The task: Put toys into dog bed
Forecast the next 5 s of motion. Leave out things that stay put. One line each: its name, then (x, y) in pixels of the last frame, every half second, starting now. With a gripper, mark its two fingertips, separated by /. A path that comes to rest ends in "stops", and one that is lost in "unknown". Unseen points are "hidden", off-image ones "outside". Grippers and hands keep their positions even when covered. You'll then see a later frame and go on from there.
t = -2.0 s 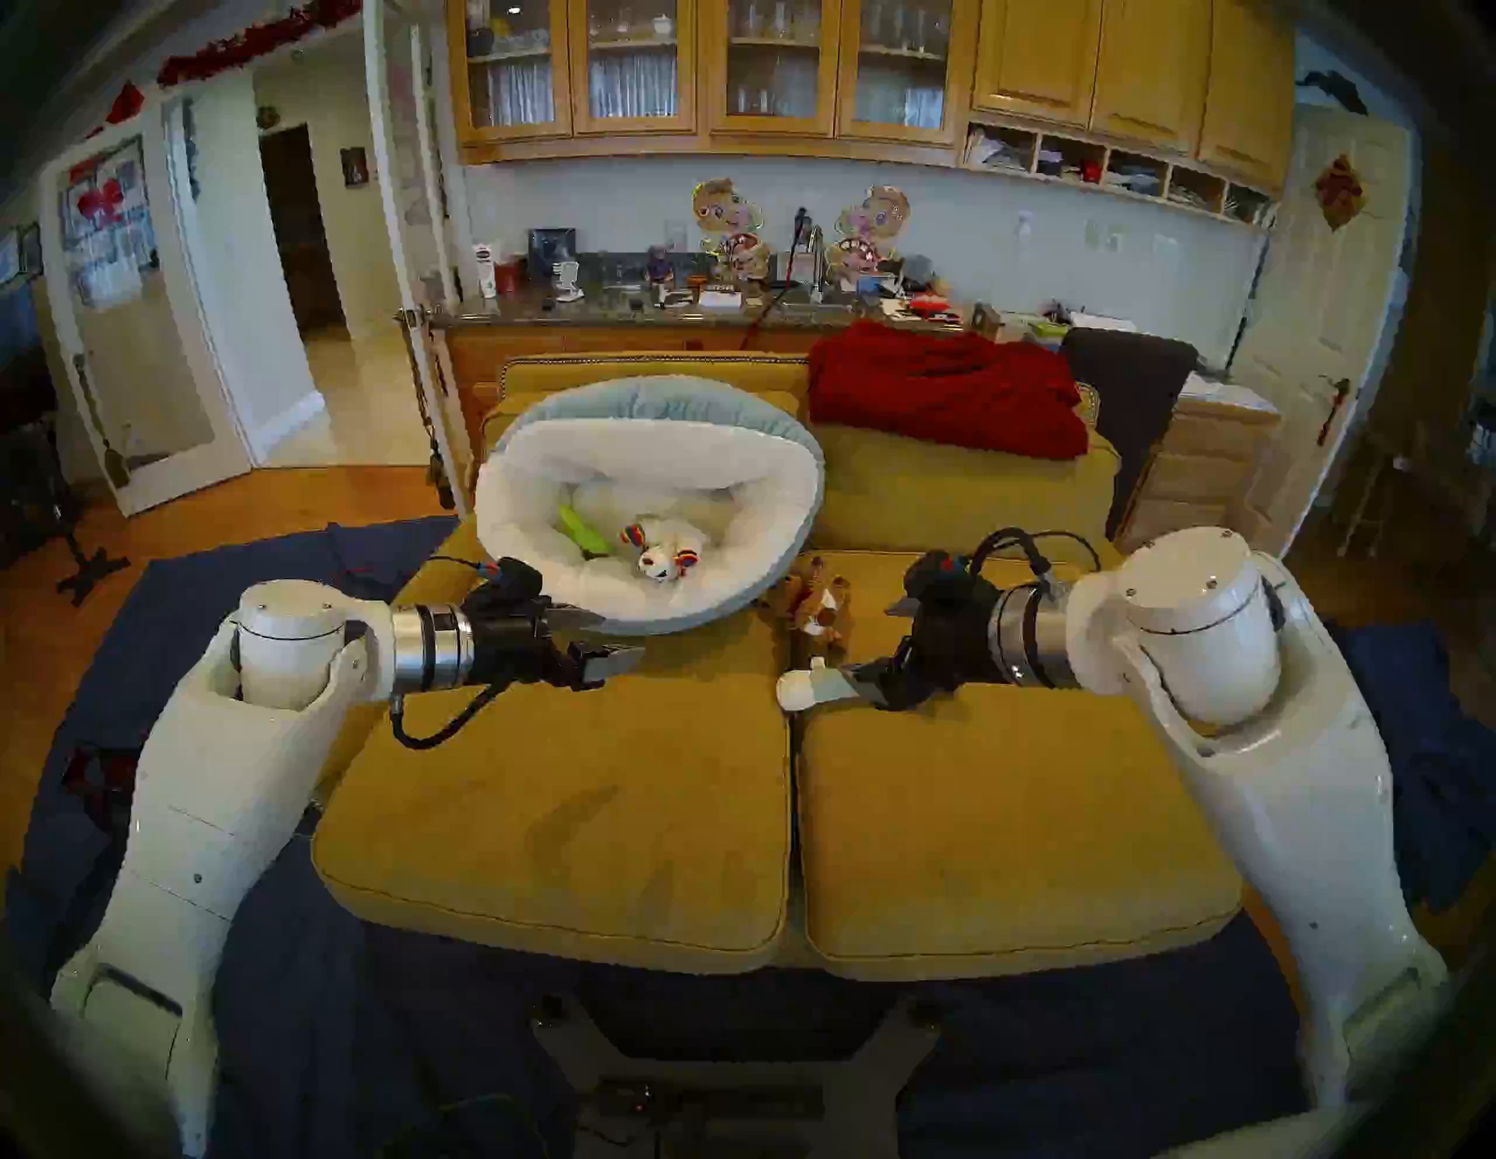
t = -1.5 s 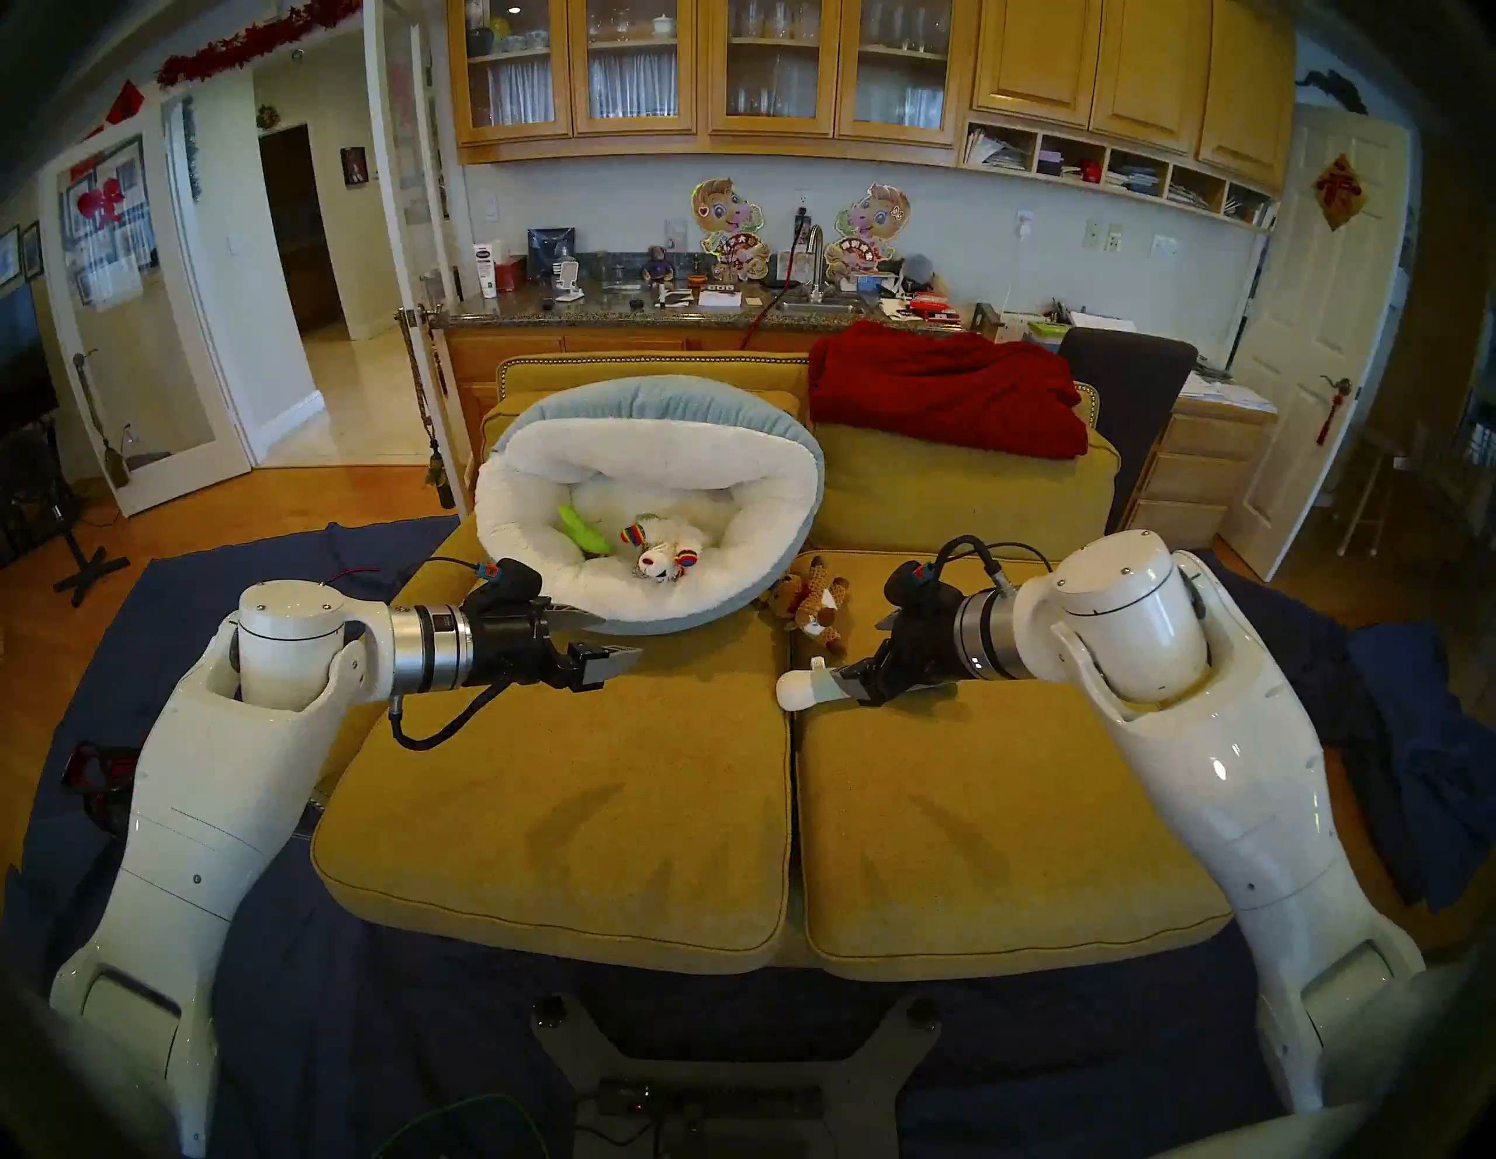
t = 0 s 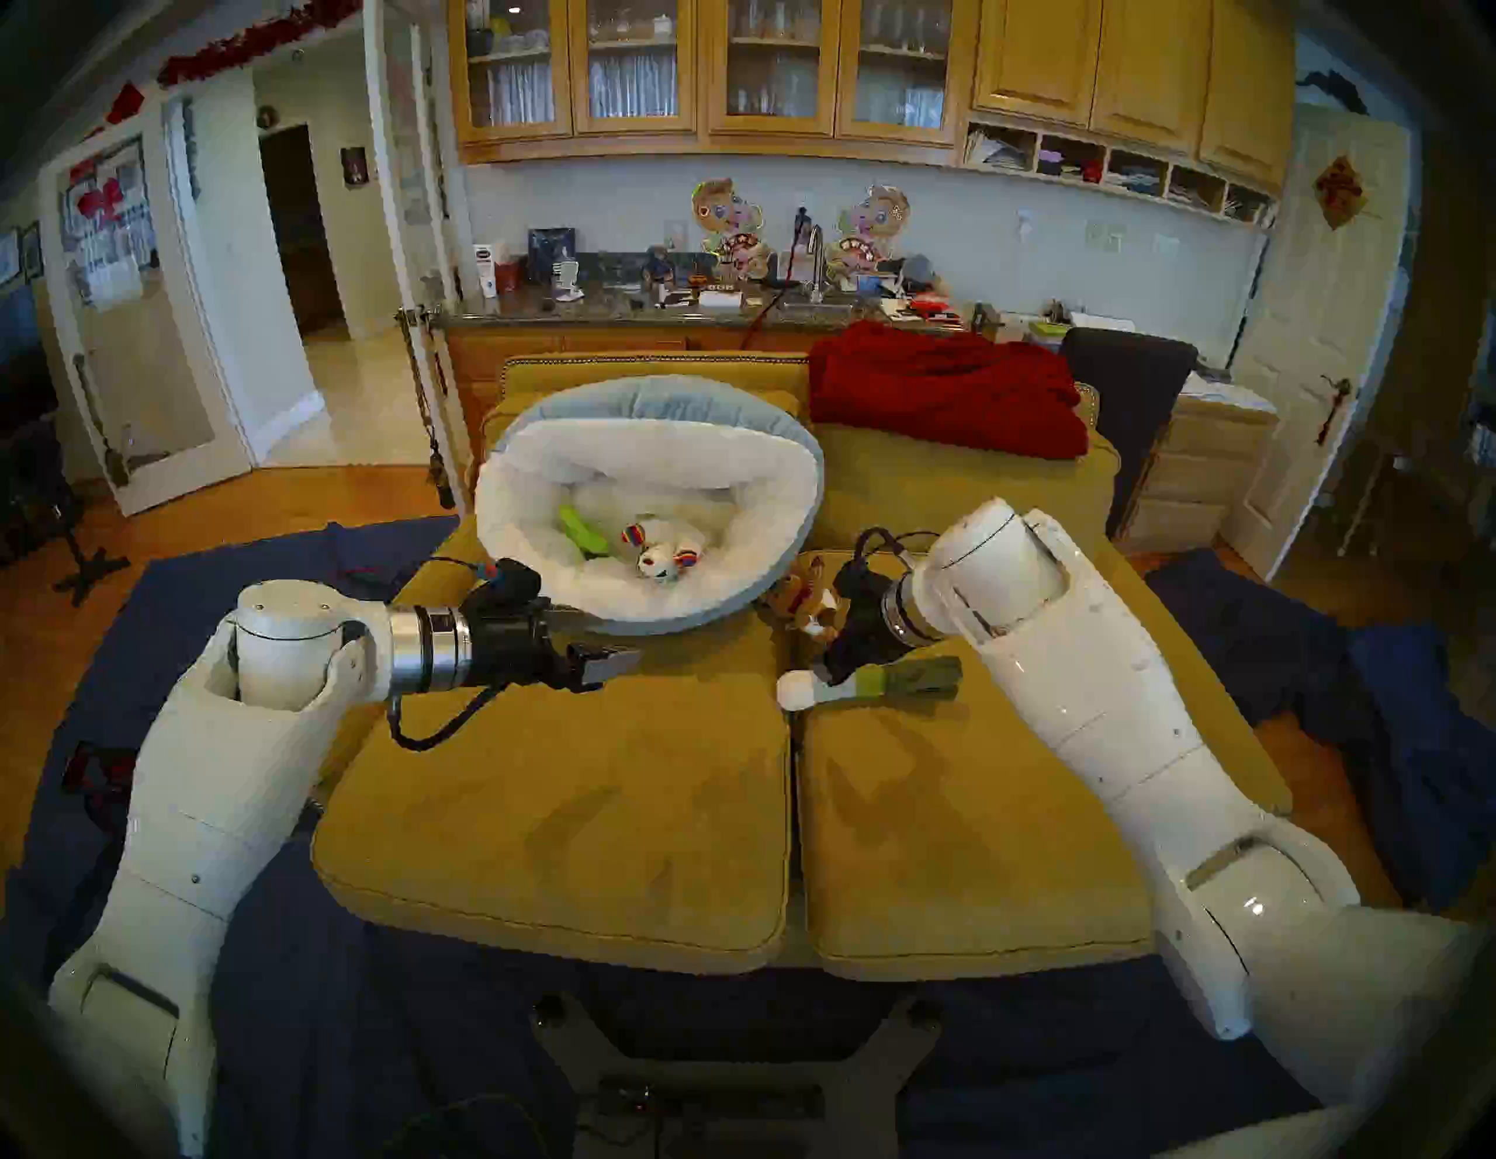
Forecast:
green and white leek plush toy: (867, 682) (867, 682) (865, 681) (862, 679) (856, 661) (844, 618) (832, 575) (819, 552) (803, 563) (787, 580) (764, 594)
robot's left gripper: (570, 619)/(606, 652) (570, 619)/(606, 651) (570, 618)/(605, 651) (569, 617)/(604, 650) (569, 617)/(604, 649) (569, 617)/(604, 650) (569, 617)/(604, 650) (569, 605)/(604, 640) (588, 598)/(618, 641) (620, 593)/(646, 639) (649, 607)/(672, 656)
robot's right gripper: (868, 623)/(828, 660) (873, 635)/(836, 674) (893, 639)/(858, 678) (916, 648)/(882, 688) (890, 651)/(888, 654) (897, 557)/(896, 559) (908, 531)/(907, 532) (871, 538)/(869, 540) (865, 545)/(864, 547) (857, 566)/(856, 568) (835, 577)/(834, 578)

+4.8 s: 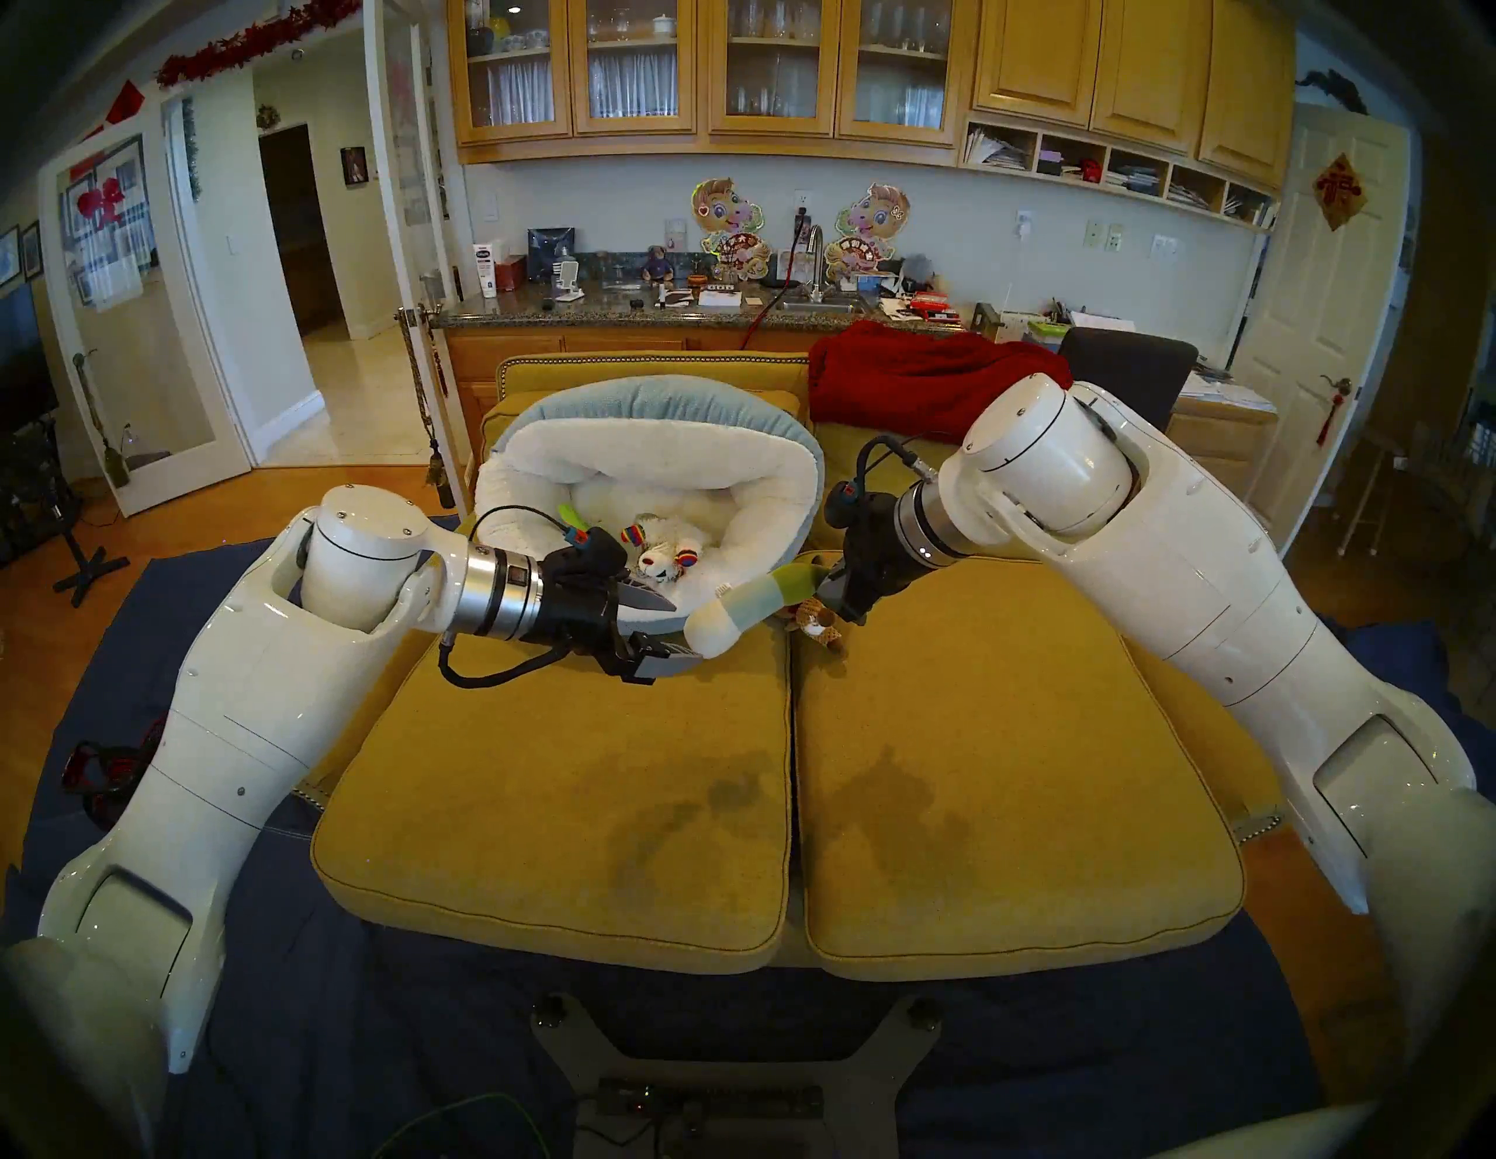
green and white leek plush toy: (776, 591) (746, 598) (734, 600) (726, 604) (713, 602) (668, 556) (624, 512) (604, 496) (597, 507) stops
robot's left gripper: (639, 596)/(663, 643) (640, 614)/(664, 661) (646, 599)/(669, 646) (667, 617)/(672, 630) (649, 619)/(652, 627) (586, 588)/(591, 594) (557, 537)/(563, 542) (539, 529)/(545, 533) (529, 524)/(535, 529) (519, 534)/(524, 538) (528, 526)/(534, 531)
robot's right gripper: (845, 575)/(844, 576) (818, 577)/(818, 578) (809, 584)/(808, 585) (810, 591)/(809, 593) (826, 557)/(800, 612) (833, 550)/(804, 603) (831, 558)/(801, 609) (826, 563)/(794, 612) (823, 555)/(789, 601) (819, 547)/(783, 592) (825, 538)/(786, 579)

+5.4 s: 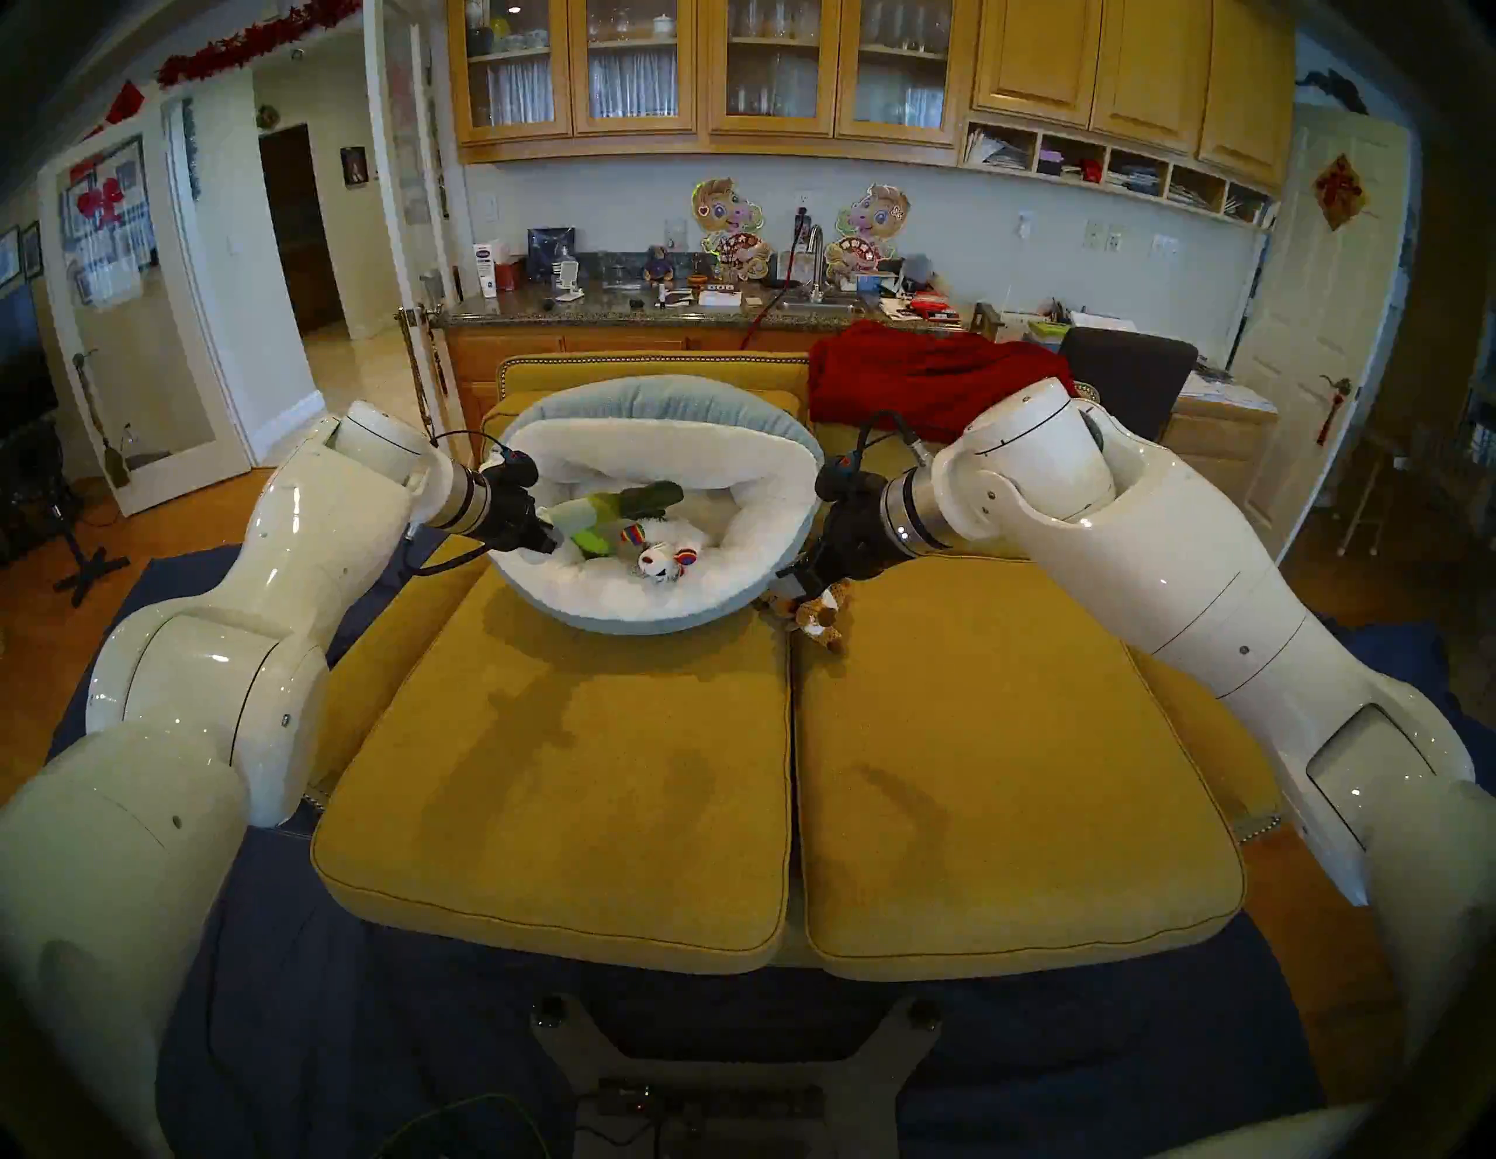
green and white leek plush toy: (605, 509) (622, 512) (630, 519) (629, 533) stops
robot's left gripper: (536, 527)/(542, 531) (556, 530)/(562, 534) (575, 530)/(584, 535) (569, 507)/(609, 532) (608, 486)/(642, 507) (597, 496)/(621, 520) (573, 520)/(588, 548) (569, 525)/(585, 551) (564, 521)/(586, 545) (555, 521)/(585, 543) (552, 525)/(587, 546)
robot's right gripper: (833, 539)/(793, 576) (837, 539)/(795, 572) (835, 535)/(792, 566) (831, 525)/(787, 555) (831, 512)/(786, 540) (833, 509)/(787, 536) (833, 508)/(787, 534) (844, 524)/(797, 547) (860, 558)/(812, 575) (846, 596)/(800, 616) (855, 601)/(810, 626)

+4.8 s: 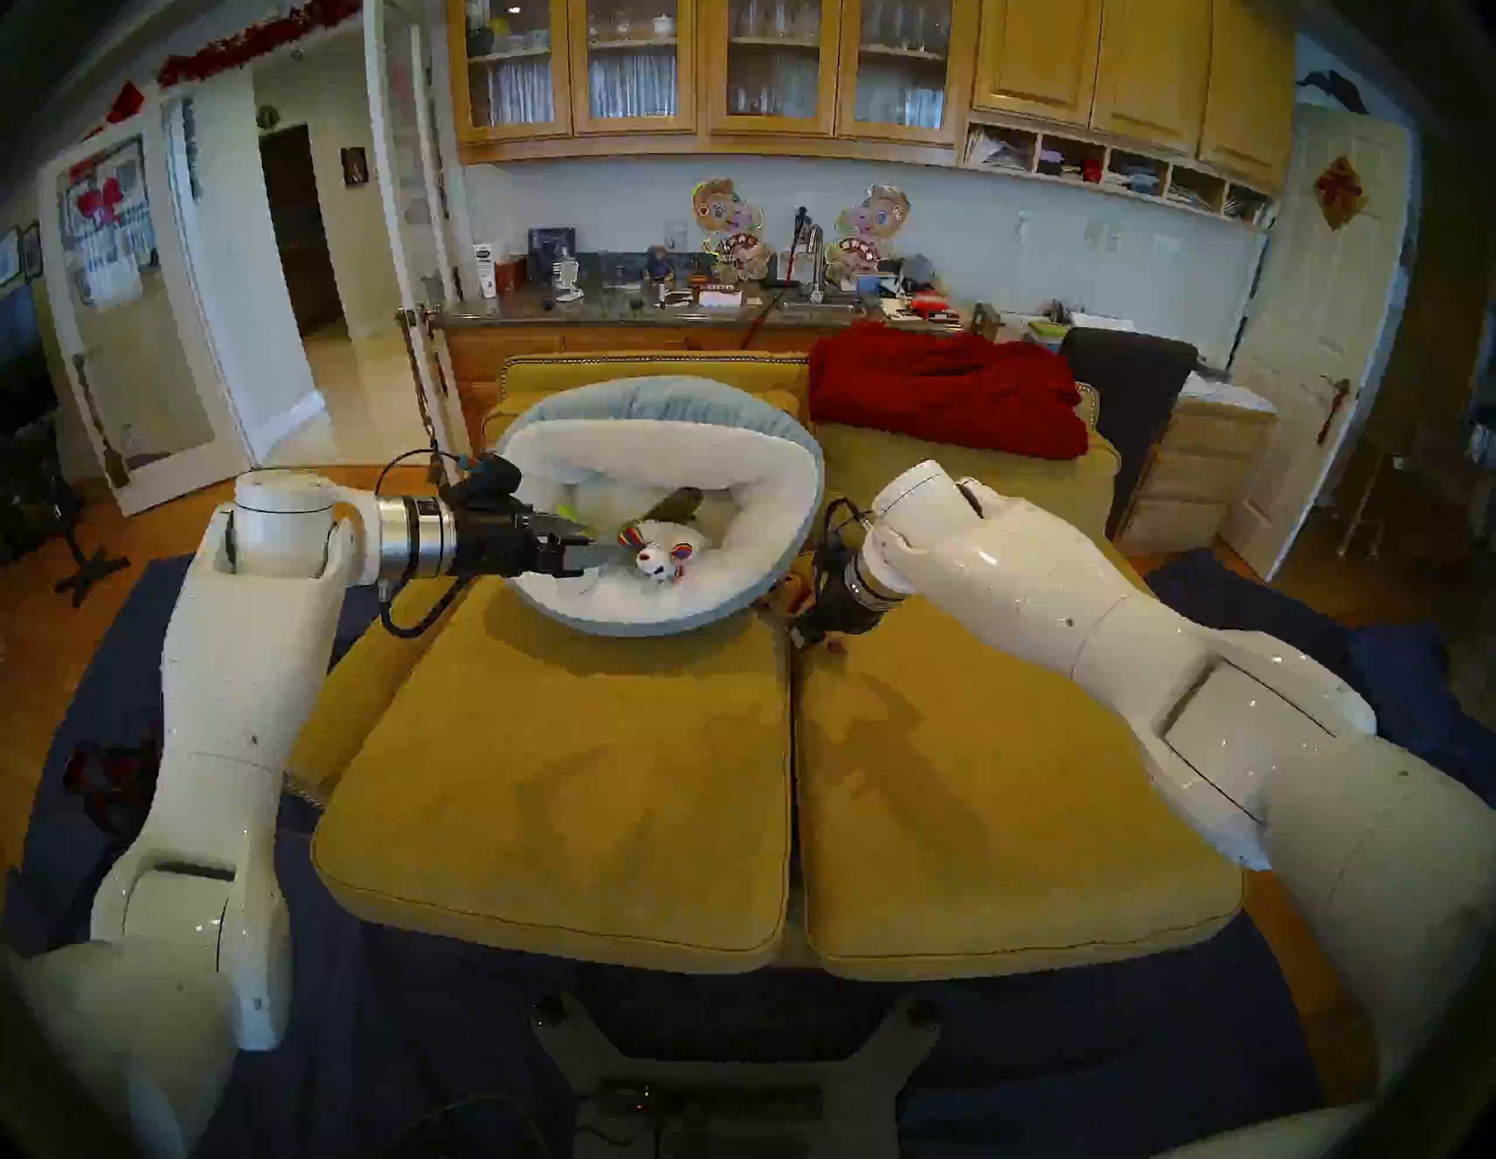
brown plush animal toy: (809, 605) (809, 605) (809, 602) (812, 581) (818, 537) (816, 519) (775, 503) (707, 487) (685, 512) (712, 513) (718, 512)
robot's right gripper: (851, 608)/(807, 632) (853, 590)/(808, 614) (856, 599)/(810, 622) (825, 596)/(824, 597) (833, 538)/(831, 539) (839, 495)/(838, 496) (798, 444)/(797, 445) (751, 421)/(750, 422) (755, 468)/(754, 469) (788, 482)/(787, 483) (776, 488)/(775, 489)

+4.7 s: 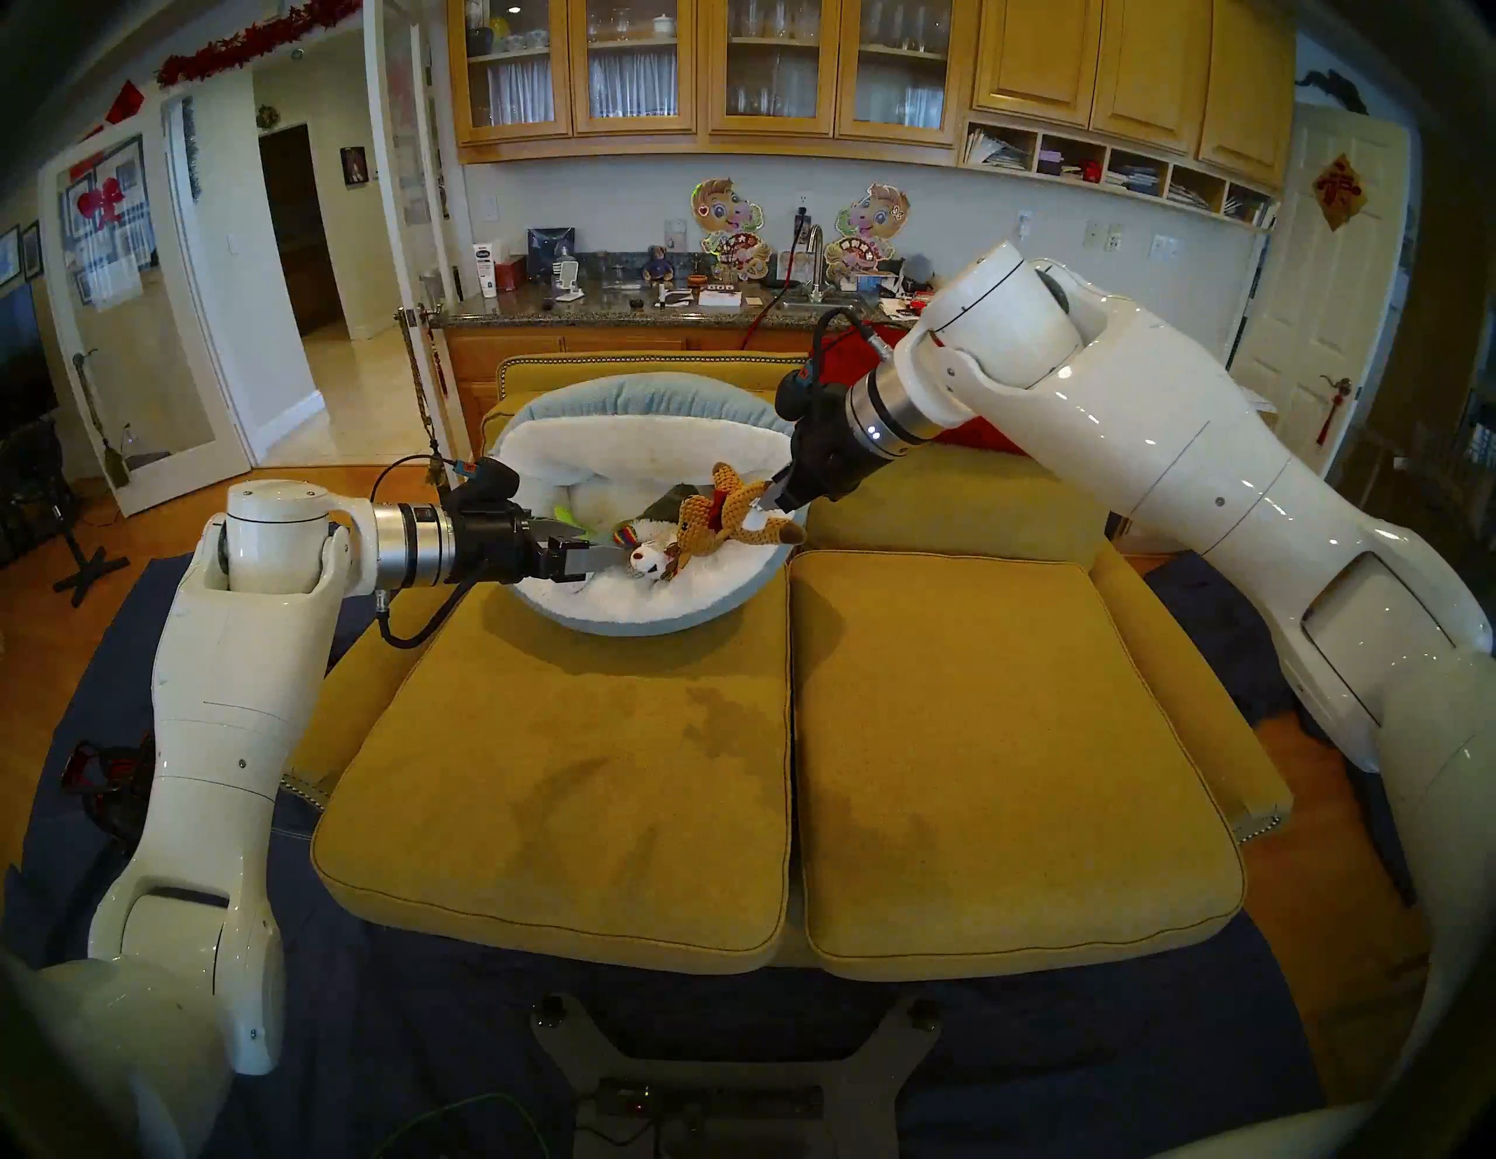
brown plush animal toy: (722, 514) (715, 510) (709, 506) (696, 509) (681, 517) (668, 524) stops
robot's right gripper: (787, 485)/(786, 486) (770, 486)/(769, 487) (761, 473)/(760, 473) (740, 484)/(739, 484) (716, 501)/(715, 501) (704, 520)/(703, 520) (698, 527)/(697, 528) (711, 516)/(710, 517) (700, 517)/(698, 518) (690, 519)/(689, 520) (707, 526)/(702, 528)

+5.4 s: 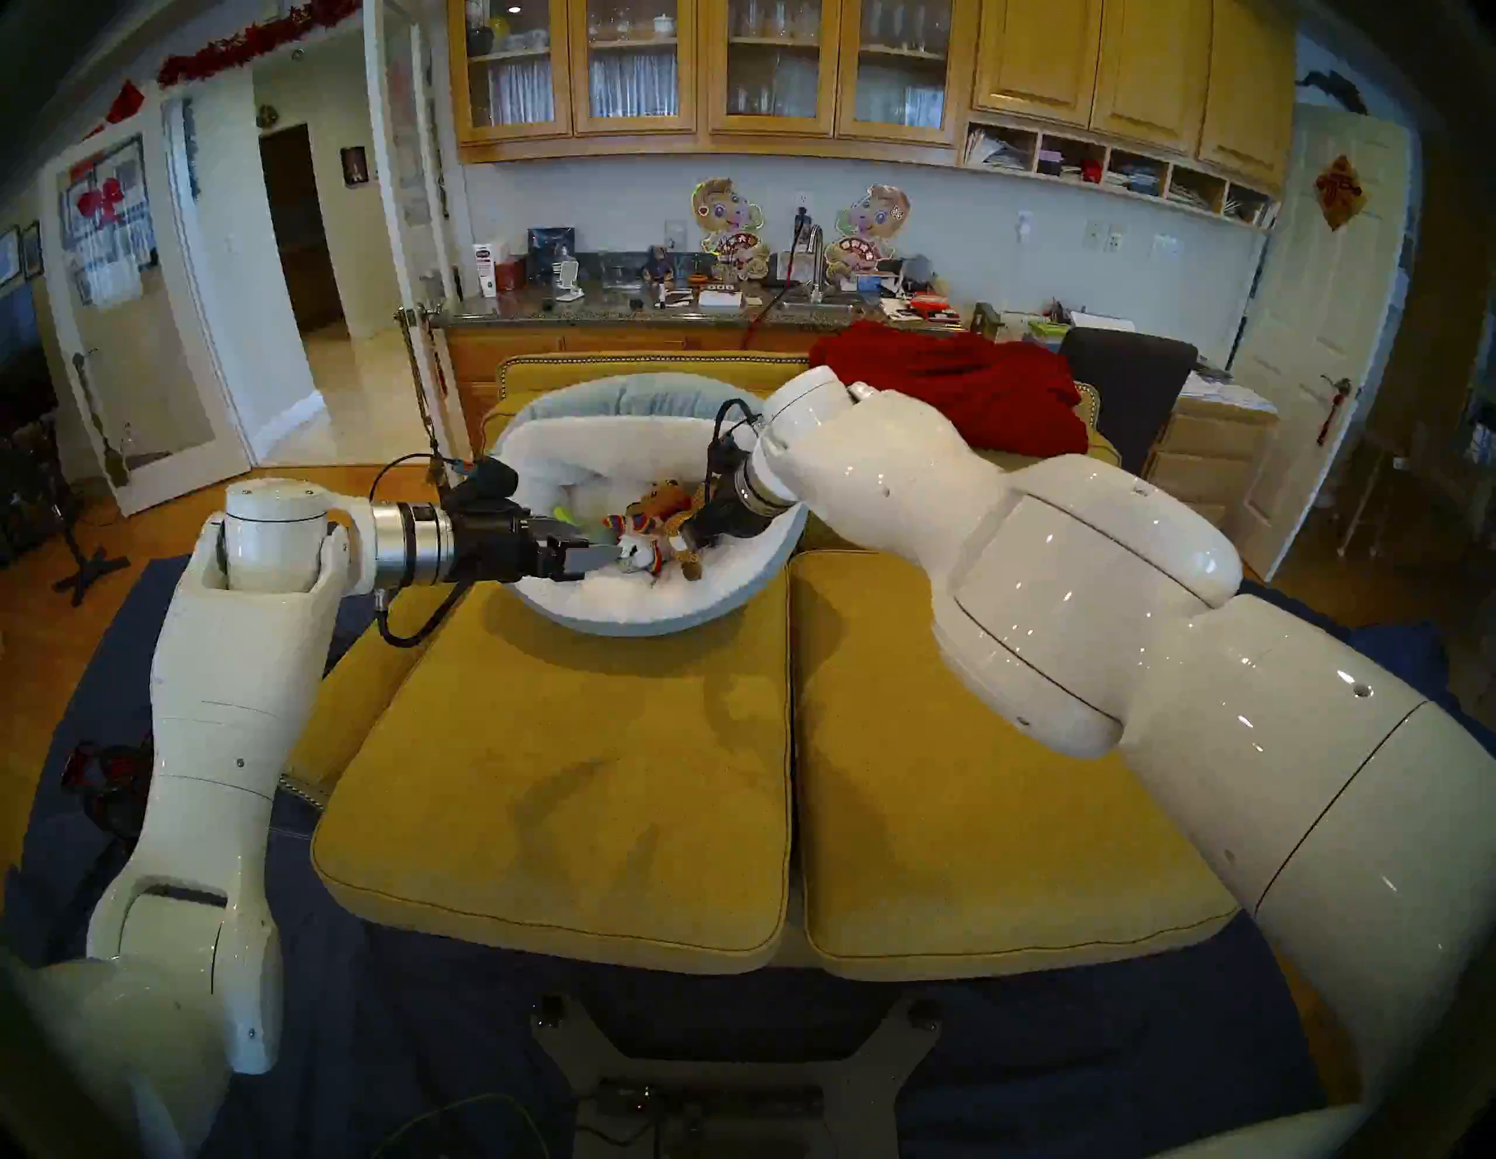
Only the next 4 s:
robot's left gripper: (551, 527)/(586, 548) (551, 532)/(586, 552) (551, 541)/(586, 562) (551, 549)/(586, 570) (551, 555)/(586, 576) (550, 558)/(585, 578) (550, 564)/(584, 585) (549, 572)/(583, 592) (548, 579)/(583, 599)
robot's right gripper: (745, 511)/(698, 535) (753, 473)/(706, 495) (762, 452)/(714, 470) (803, 445)/(756, 457) (852, 446)/(807, 454) (873, 434)/(830, 440) (852, 416)/(812, 424) (849, 433)/(812, 442) (868, 483)/(834, 492)

